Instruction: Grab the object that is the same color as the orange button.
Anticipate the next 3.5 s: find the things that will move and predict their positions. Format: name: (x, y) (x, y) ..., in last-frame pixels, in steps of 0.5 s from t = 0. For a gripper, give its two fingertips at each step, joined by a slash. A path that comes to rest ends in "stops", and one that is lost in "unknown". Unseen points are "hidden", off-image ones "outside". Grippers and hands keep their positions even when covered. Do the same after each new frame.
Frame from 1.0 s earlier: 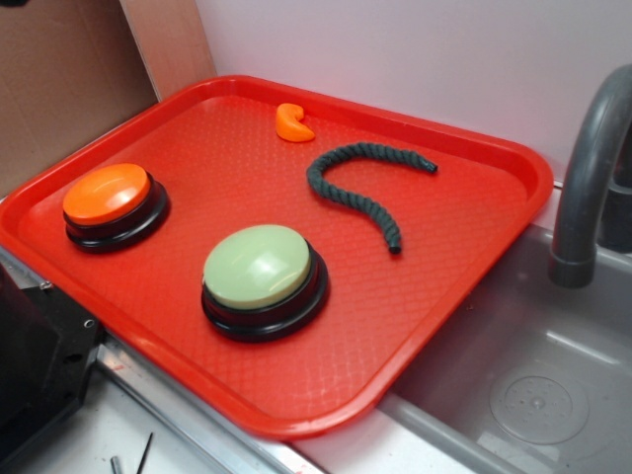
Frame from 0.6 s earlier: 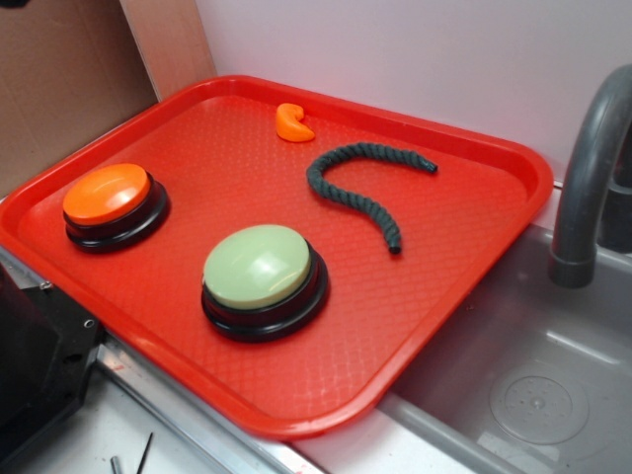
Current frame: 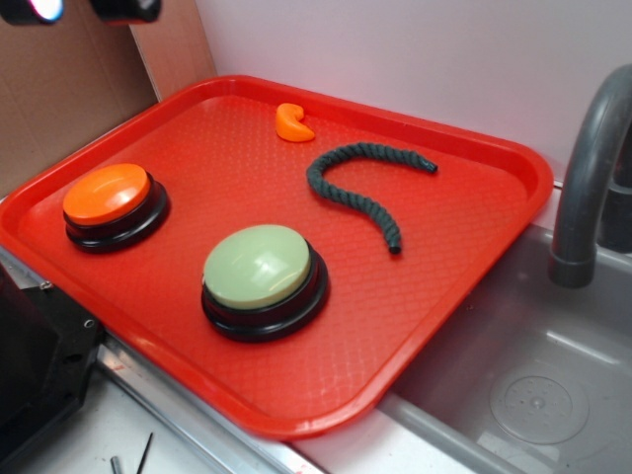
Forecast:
orange curved plastic toy: (292, 123) (292, 123) (292, 123) (292, 123) (290, 124) (285, 127) (264, 116) (239, 102)
robot's right gripper: (60, 19)/(139, 14) (165, 55)/(241, 47) (222, 88)/(292, 78) (232, 105)/(297, 96) (238, 118)/(300, 107) (253, 134)/(312, 124) (269, 134)/(303, 127) (243, 116)/(275, 114)

